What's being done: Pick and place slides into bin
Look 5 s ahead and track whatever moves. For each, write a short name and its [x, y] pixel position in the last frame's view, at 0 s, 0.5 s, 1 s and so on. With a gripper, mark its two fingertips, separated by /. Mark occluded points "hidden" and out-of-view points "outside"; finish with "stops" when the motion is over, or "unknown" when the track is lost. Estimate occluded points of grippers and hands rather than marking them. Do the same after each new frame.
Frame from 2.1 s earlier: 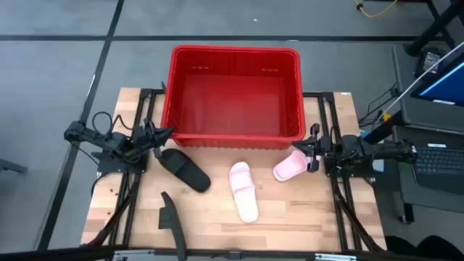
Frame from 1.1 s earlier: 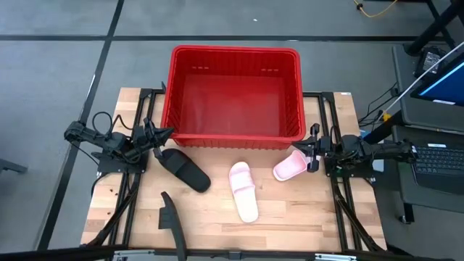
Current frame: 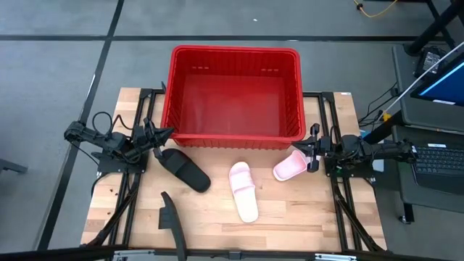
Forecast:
robot's right gripper: [292, 143]/[292, 143] [292, 143]/[292, 143] [292, 143]/[292, 143] [292, 143]/[292, 143] [292, 143]/[292, 143] [292, 143]/[292, 143] [292, 143]/[292, 143] [292, 143]/[292, 142] [292, 143]/[292, 142] [292, 143]/[292, 142] [304, 141]/[304, 140]

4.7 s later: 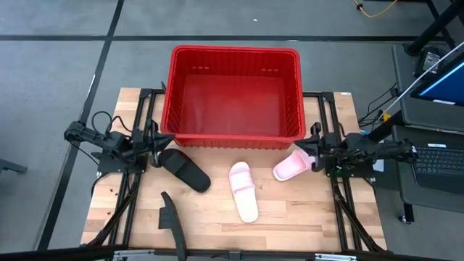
robot's left gripper: [175, 135]/[175, 136] [174, 136]/[174, 136] [178, 133]/[178, 133] [178, 136]/[178, 136] [182, 140]/[182, 140] stops
robot's right gripper: [296, 142]/[296, 142] [302, 142]/[302, 142] [301, 142]/[301, 142] [291, 145]/[291, 144] [283, 158]/[283, 158] [294, 166]/[294, 166] [305, 167]/[305, 166] [302, 167]/[303, 166] [301, 169]/[306, 164] [301, 168]/[309, 161] [298, 166]/[306, 160]

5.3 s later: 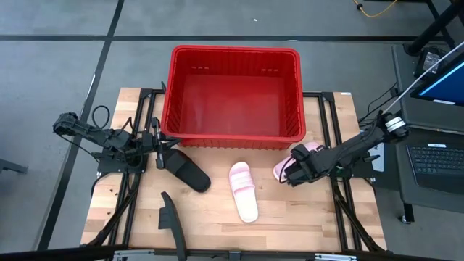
pink slide sandal: [297, 161] [297, 161] [297, 161] [297, 161] [298, 160] [298, 160] [295, 165] [291, 178] [288, 184] [282, 189] [275, 191]
robot's left gripper: [183, 139]/[183, 139] [183, 139]/[183, 139] [183, 139]/[183, 139] [183, 139]/[183, 139] [183, 139]/[183, 139] [183, 139]/[183, 139] [182, 139]/[182, 139] [182, 137]/[182, 137] [183, 141]/[183, 141] [185, 151]/[185, 151] [185, 151]/[185, 151]
robot's right gripper: [299, 164]/[306, 158] [299, 162]/[307, 157] [301, 161]/[309, 156] [301, 161]/[308, 156] [304, 159]/[307, 157] [305, 158]/[306, 158] [303, 162]/[304, 162] [298, 170]/[298, 170] [293, 177]/[293, 177] [287, 180]/[287, 179] [277, 181]/[277, 180]

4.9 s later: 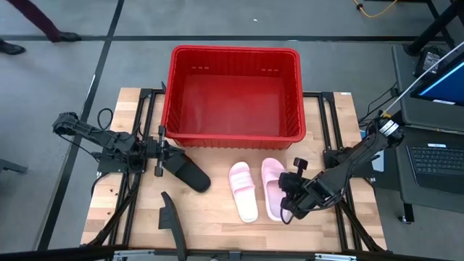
pink slide sandal: [276, 190] [269, 194] [266, 187] [262, 167] [265, 147] [277, 125] [280, 108] [281, 96] [281, 91] [278, 91] [276, 91]
robot's left gripper: [185, 151]/[185, 151] [185, 151]/[185, 151] [184, 153]/[184, 153] [184, 152]/[184, 152] [184, 152]/[184, 152] [183, 142]/[183, 142] stops
robot's right gripper: [280, 180]/[280, 180] [273, 182]/[273, 181] [271, 175]/[271, 175] [269, 157]/[269, 157] [272, 137]/[273, 137] [286, 113]/[286, 113] [286, 99]/[286, 98] [287, 84]/[287, 84] [290, 78]/[290, 78] [285, 80]/[285, 80] [281, 81]/[281, 81]

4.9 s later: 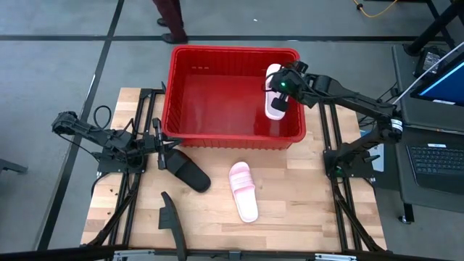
pink slide sandal: [276, 91] [276, 92] [275, 96] [275, 100] [276, 103] [275, 104] [274, 106] [274, 106] [272, 108] [275, 107] [276, 109]
robot's right gripper: [281, 81]/[281, 81] [280, 81]/[280, 81] [280, 87]/[280, 86] [279, 91]/[279, 90] [278, 95]/[278, 94] [277, 95]/[278, 95] [277, 96]/[277, 95] stops

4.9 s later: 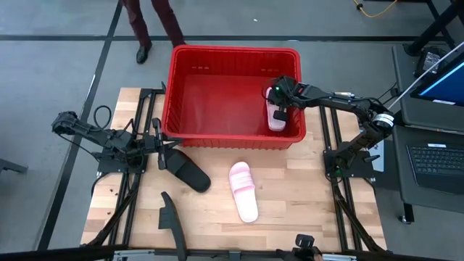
robot's left gripper: [184, 139]/[184, 139] [184, 139]/[184, 139] [184, 139]/[184, 139] [184, 139]/[184, 139] [184, 139]/[184, 139] [184, 140]/[184, 140] [184, 139]/[184, 139] [184, 139]/[184, 139] [184, 152]/[184, 152] stops
robot's right gripper: [278, 99]/[278, 98] [278, 99]/[279, 98] [278, 100]/[279, 97] [278, 102]/[279, 95] [275, 94]/[277, 88] [272, 94]/[273, 92] [263, 98]/[263, 97] [257, 128]/[257, 128] [253, 165]/[253, 165] [252, 179]/[252, 179] [249, 191]/[249, 191]

